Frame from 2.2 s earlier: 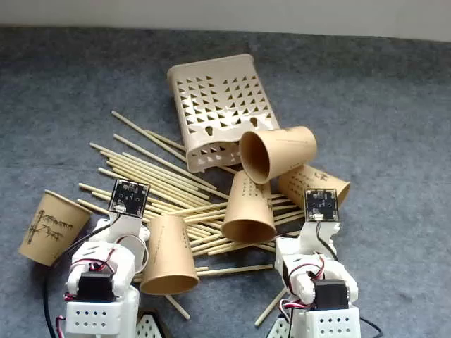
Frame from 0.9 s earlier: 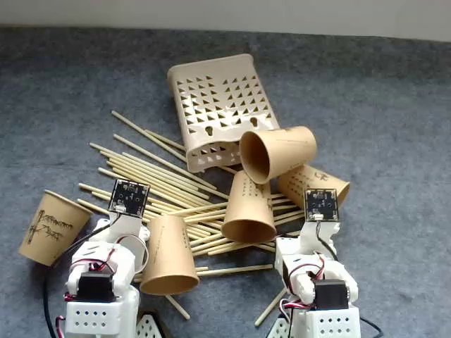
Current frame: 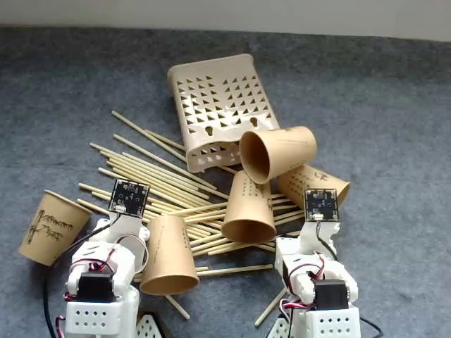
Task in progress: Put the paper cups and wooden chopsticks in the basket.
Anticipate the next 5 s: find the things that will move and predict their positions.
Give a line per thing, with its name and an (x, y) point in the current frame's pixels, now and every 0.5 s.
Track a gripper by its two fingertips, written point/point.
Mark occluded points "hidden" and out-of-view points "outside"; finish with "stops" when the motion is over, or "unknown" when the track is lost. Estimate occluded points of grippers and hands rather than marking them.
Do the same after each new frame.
brown paper cup: (277, 153) (277, 153) (277, 153) (277, 153) (277, 153) (278, 160) (282, 196) (287, 232) (290, 261) stops
brown paper cup: (249, 208) (249, 208) (249, 208) (249, 208) (249, 208) (249, 207) (250, 199) (251, 191) (257, 186) (267, 191) (263, 194)
brown paper cup: (314, 190) (314, 190) (314, 190) (314, 190) (313, 190) (313, 190) (319, 191) (325, 192) (332, 194) stops
right gripper: (304, 244)/(310, 244) (307, 244)/(312, 244) (338, 227)/(345, 227) (321, 187)/(329, 187) (304, 148)/(312, 147) (289, 119)/(299, 117) (280, 129)/(296, 125) (272, 139)/(293, 133) (266, 148)/(291, 140) (268, 151)/(293, 143) (265, 150)/(288, 143)

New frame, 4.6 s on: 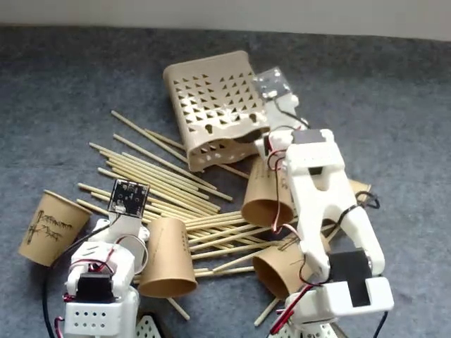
beige plastic basket: (219, 111) (219, 111) (219, 111) (221, 111) (224, 116) (229, 132) (239, 143) (245, 140) (246, 123) (255, 120) (261, 120)
brown paper cup: (268, 192) (262, 194) (259, 194) (259, 195) (257, 197) (256, 199) (256, 200) (254, 200) stops
right gripper: (268, 151)/(293, 144) (264, 150)/(286, 142) (270, 145)/(278, 142) (275, 142)/(281, 140) (281, 141)/(287, 140) (291, 144)/(297, 144) (300, 149)/(306, 148) (304, 145)/(310, 145) (301, 130)/(307, 130) (298, 123)/(315, 123) (293, 130)/(318, 128)

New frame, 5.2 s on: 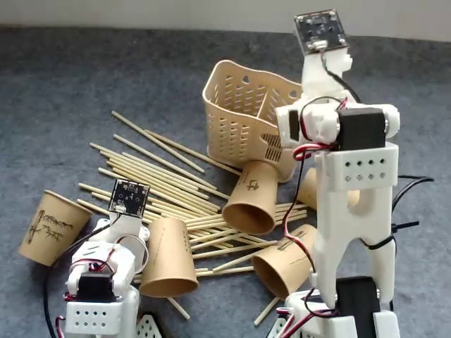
brown paper cup: (252, 199) (251, 198) (251, 197) (249, 196) (238, 193) (228, 190) (235, 168) (246, 140) (277, 119) (285, 114) (286, 113)
right gripper: (291, 134)/(317, 131) (277, 164)/(301, 157) (263, 195)/(286, 183) (252, 219)/(272, 204) (251, 213)/(264, 204) (250, 208)/(257, 204) (262, 187)/(267, 184) (282, 166)/(289, 163) (303, 136)/(310, 134) (309, 124)/(316, 122) (312, 117)/(319, 116)

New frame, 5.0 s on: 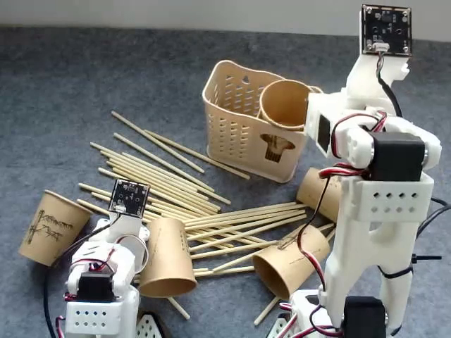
brown paper cup: (333, 196) (333, 196) (333, 196) (333, 196) (333, 196) (331, 196) (332, 196) (347, 194) (377, 145) (358, 91) (332, 86)
right gripper: (312, 117)/(319, 116) (310, 115)/(326, 114) (354, 145)/(377, 150) (353, 178)/(377, 185) (348, 195)/(371, 202) (349, 199)/(361, 203) (354, 197)/(360, 198) (364, 186)/(369, 187) (390, 147)/(395, 148) (370, 109)/(376, 108) (347, 104)/(353, 103)

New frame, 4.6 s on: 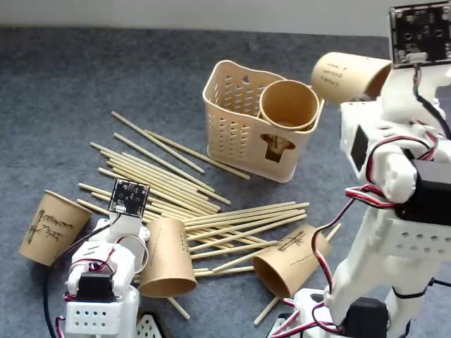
brown paper cup: (352, 81) (327, 88) (303, 94) (306, 94) (304, 92) (291, 89) (292, 97) (289, 107) stops
right gripper: (364, 101)/(370, 100) (342, 105)/(348, 103) (321, 109)/(327, 106) (290, 106)/(319, 97) (283, 90)/(317, 88) (283, 116)/(308, 106) (277, 129)/(300, 115) (282, 144)/(304, 130) (278, 197)/(300, 182) (277, 219)/(298, 204) (277, 241)/(297, 226)

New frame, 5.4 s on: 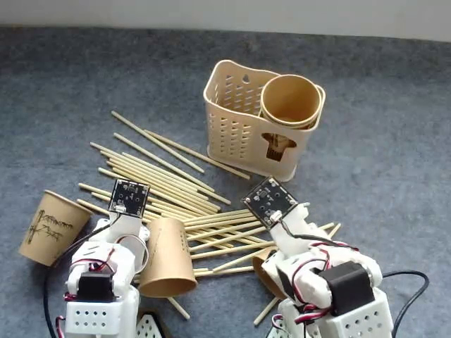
brown paper cup: (290, 261) (290, 261) (292, 260) (293, 259) (296, 258) (303, 253) (309, 250) stops
right gripper: (277, 259)/(297, 244) (276, 261)/(295, 246) (272, 267)/(289, 250) (268, 273)/(284, 254) (267, 276)/(281, 255) (278, 265)/(292, 246) (290, 256)/(304, 238) (303, 251)/(318, 234) (313, 244)/(331, 231) (309, 246)/(327, 232) (295, 253)/(312, 236)

